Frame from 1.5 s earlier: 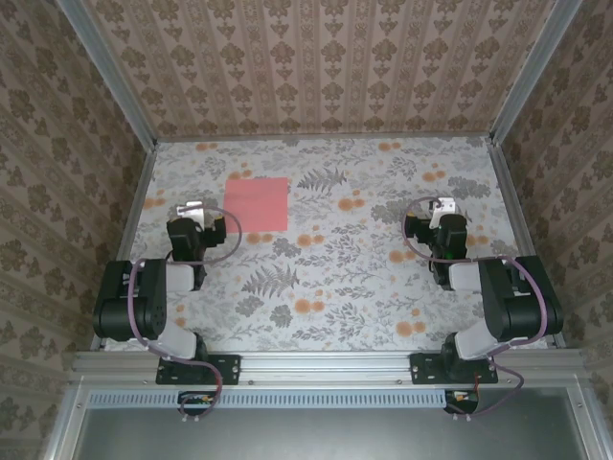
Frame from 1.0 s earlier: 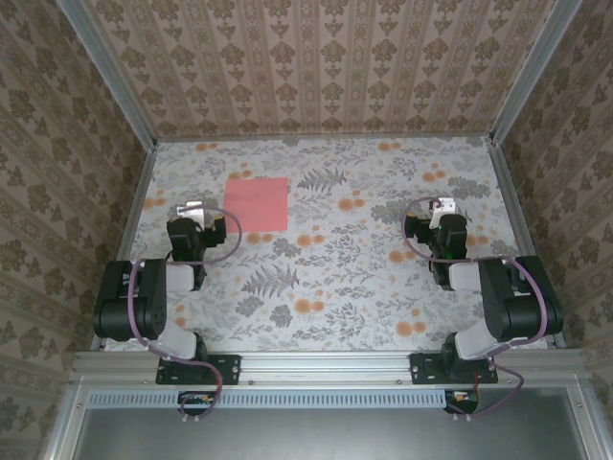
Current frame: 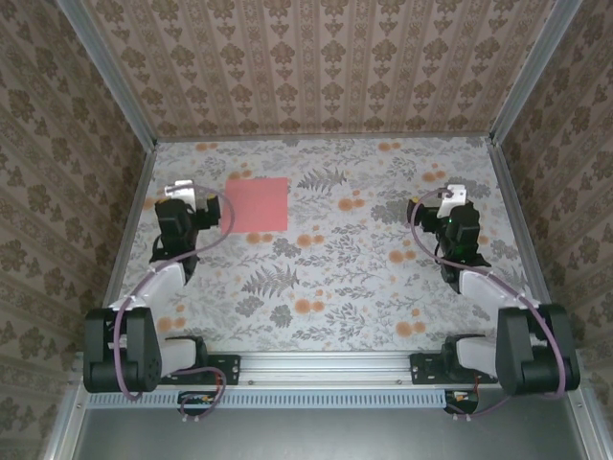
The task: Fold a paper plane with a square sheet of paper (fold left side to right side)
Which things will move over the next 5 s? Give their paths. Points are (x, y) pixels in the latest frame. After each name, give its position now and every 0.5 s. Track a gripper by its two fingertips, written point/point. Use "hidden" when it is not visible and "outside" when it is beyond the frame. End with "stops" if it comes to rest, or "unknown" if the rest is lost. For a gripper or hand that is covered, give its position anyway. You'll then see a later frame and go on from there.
pink square paper sheet: (256, 204) (256, 204) (256, 204) (257, 205) (265, 215) (283, 233) (300, 251) (300, 251) (300, 251) stops
robot's left gripper: (172, 201)/(207, 198) (217, 188)/(247, 188) (253, 206)/(267, 207) (260, 214)/(271, 215) (270, 226)/(281, 227) (297, 256)/(308, 257) (301, 258)/(315, 258) (277, 257)/(287, 255) (272, 267)/(281, 264) (272, 267)/(281, 265) (279, 264)/(287, 262)
robot's right gripper: (416, 199)/(450, 199) (399, 196)/(432, 198) (384, 201)/(417, 202) (383, 203)/(416, 203) (384, 202)/(417, 202) (384, 202)/(417, 202) (379, 206)/(413, 207) (342, 212)/(374, 211) (310, 220)/(341, 218) (305, 233)/(335, 229) (296, 244)/(322, 240)

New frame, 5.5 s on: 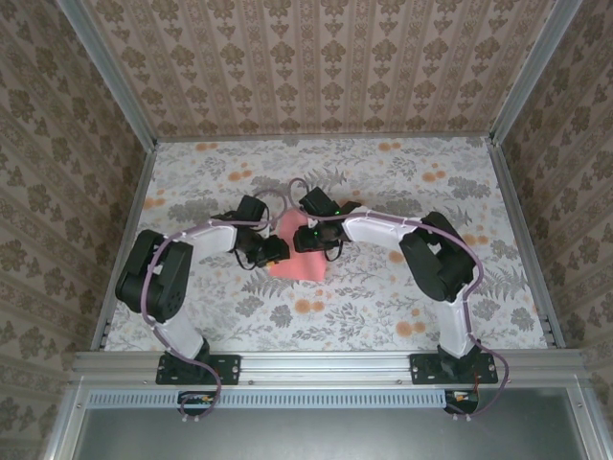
pink square paper sheet: (300, 246) (329, 221) (336, 198) (323, 196) (325, 202) (321, 229) (317, 256) (315, 257) (319, 255) (327, 256) (329, 255)
robot's left gripper: (277, 261)/(287, 258) (255, 221)/(274, 214) (277, 181)/(287, 182) (300, 180)/(305, 184) (302, 186)/(302, 186) (297, 224)/(297, 224) (291, 247)/(291, 247) (289, 247)/(290, 246) (298, 239)/(307, 235) (317, 242)/(327, 238) (320, 240)/(323, 239)
robot's right gripper: (300, 246)/(313, 245) (319, 222)/(326, 222) (328, 196)/(331, 195) (320, 195)/(321, 194) (331, 194)/(338, 193) (340, 213)/(359, 214) (348, 235)/(357, 237) (340, 252)/(341, 252) (341, 254)/(341, 254) (339, 253)/(343, 254) (333, 233)/(343, 237)

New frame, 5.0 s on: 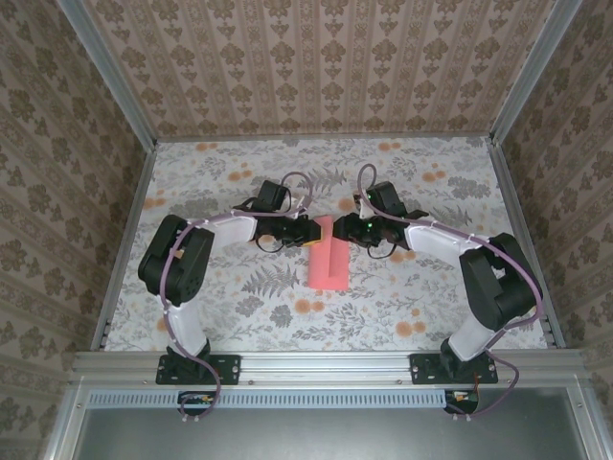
robot's left gripper: (320, 240)/(323, 239) (320, 240)/(322, 240) (314, 242)/(321, 240) (307, 248)/(320, 245) (310, 253)/(323, 251) stops
robot's right gripper: (333, 234)/(343, 237) (325, 240)/(333, 244) (333, 247)/(333, 247) (342, 252)/(342, 252) (344, 254)/(344, 254) (345, 255)/(345, 255) (343, 254)/(347, 256) (347, 242)/(363, 246) (360, 238)/(380, 244) (360, 237)/(379, 243) (348, 249)/(349, 250)

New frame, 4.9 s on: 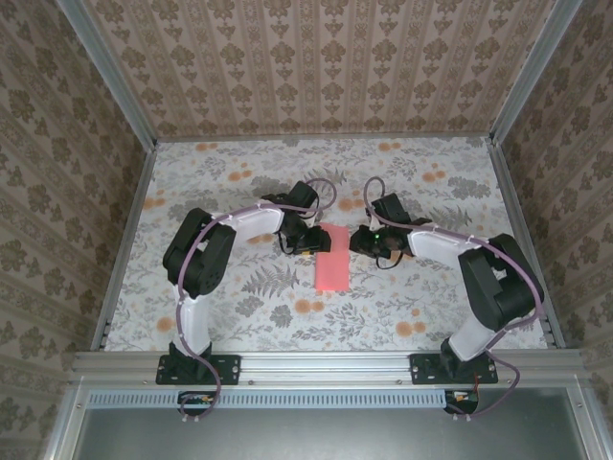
robot's left gripper: (313, 254)/(326, 253) (313, 254)/(326, 253) (313, 253)/(326, 252) (312, 239)/(325, 238) (330, 246)/(334, 245) (327, 256)/(331, 255) (324, 259)/(327, 259) (319, 260)/(321, 259) (305, 257)/(307, 256) (321, 255)/(324, 255) (321, 258)/(324, 257)
robot's right gripper: (351, 247)/(355, 249) (343, 254)/(343, 254) stops

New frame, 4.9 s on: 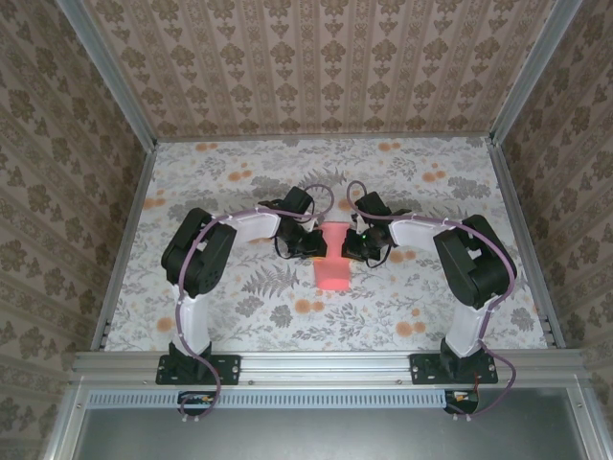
robot's left gripper: (322, 258)/(324, 257) (322, 258)/(325, 258) (322, 259)/(324, 258) (322, 259)/(324, 258) (320, 263)/(323, 263) (318, 271)/(320, 271) (315, 279)/(318, 279) (322, 271)/(325, 271) (321, 279)/(324, 279) (319, 289)/(322, 289) (314, 295)/(317, 295)
robot's right gripper: (344, 257)/(345, 257) (341, 250)/(342, 251) (330, 243)/(330, 243) stops

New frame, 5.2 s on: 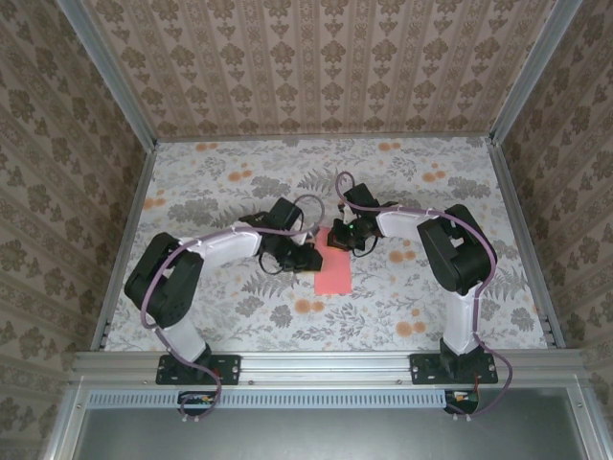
robot's left gripper: (317, 271)/(321, 271) (322, 267)/(325, 266) (321, 267)/(325, 267) (322, 267)/(325, 267) (323, 268)/(326, 267) (327, 256)/(331, 255) (326, 257)/(328, 257) (324, 254)/(325, 254) (321, 245)/(322, 245) (319, 234)/(321, 233) (316, 226)/(318, 225)
robot's right gripper: (330, 246)/(330, 246) (330, 246)/(330, 246) (331, 240)/(336, 242) (343, 248)/(344, 248) (343, 279)/(343, 279) stops

